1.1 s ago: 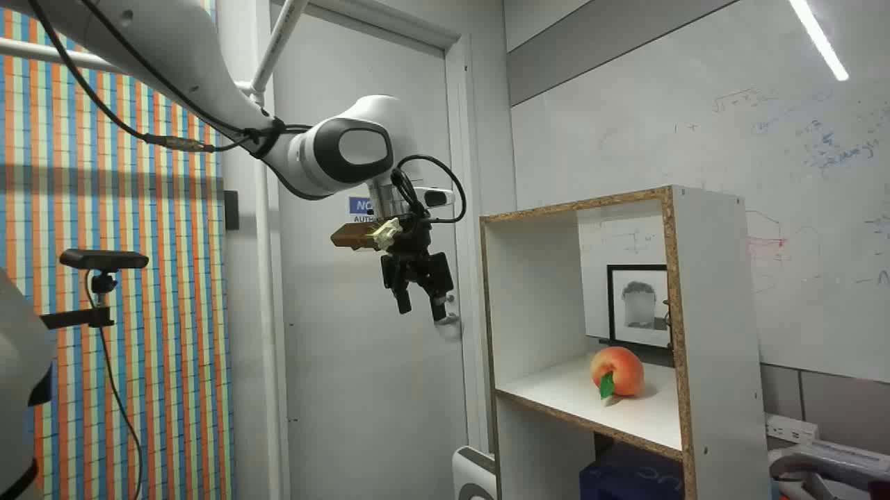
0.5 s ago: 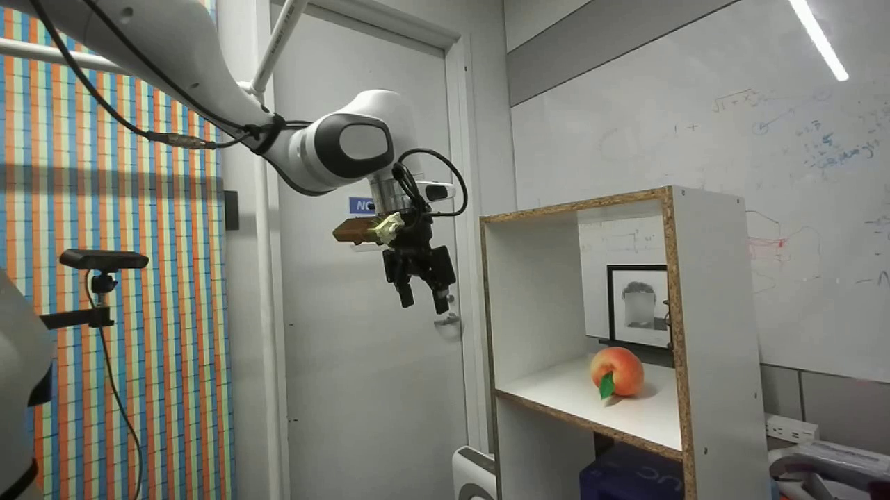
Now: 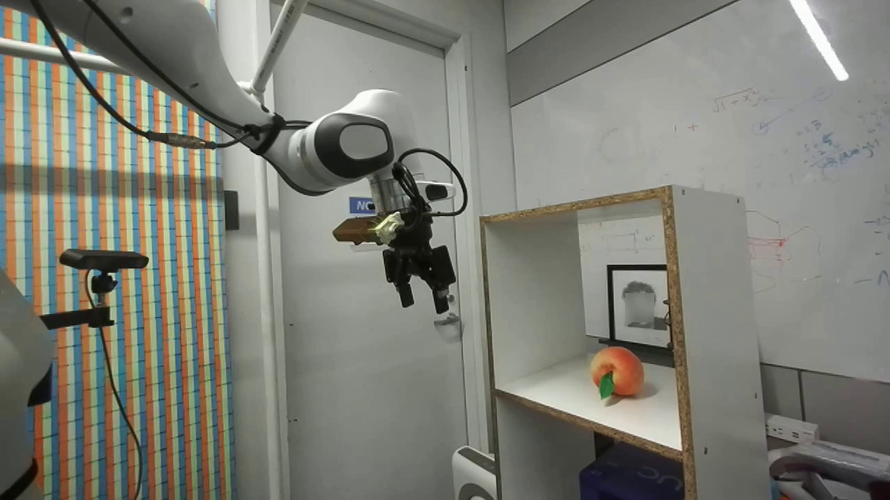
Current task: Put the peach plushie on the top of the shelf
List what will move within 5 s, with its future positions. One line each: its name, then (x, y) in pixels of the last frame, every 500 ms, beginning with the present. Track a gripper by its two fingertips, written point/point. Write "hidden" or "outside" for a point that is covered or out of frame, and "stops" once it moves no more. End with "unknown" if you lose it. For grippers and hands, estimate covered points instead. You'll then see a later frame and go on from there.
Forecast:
peach plushie with green leaf: (616, 374) (616, 374) (616, 374) (616, 374) (616, 374) (616, 374) (626, 372) (635, 371) (641, 370) (644, 370) (607, 372)
gripper: (443, 311)/(410, 307) (457, 333)/(422, 326) (547, 356)/(499, 350) (595, 362)/(545, 357) (598, 361)/(552, 354) (613, 361)/(567, 351) (654, 362)/(605, 349) (660, 371)/(614, 354) (659, 376)/(620, 358) (653, 374)/(619, 359) (614, 375)/(583, 360)

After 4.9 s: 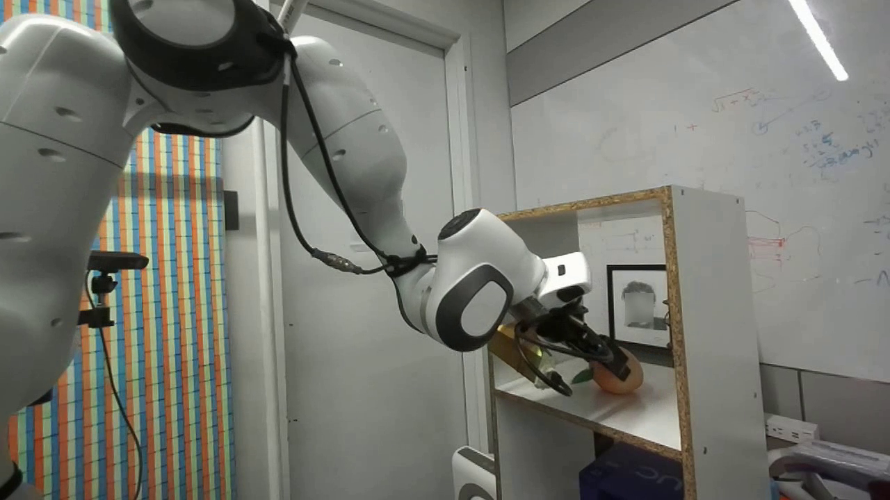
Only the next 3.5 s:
peach plushie with green leaf: (616, 371) (548, 383) (526, 272) (514, 159) (553, 148) (581, 185) stops
gripper: (622, 374)/(591, 359) (553, 384)/(527, 367) (510, 323)/(486, 312) (518, 148)/(493, 155) (564, 144)/(537, 148) (584, 159)/(550, 161) (553, 157)/(522, 160) (482, 190)/(460, 195)

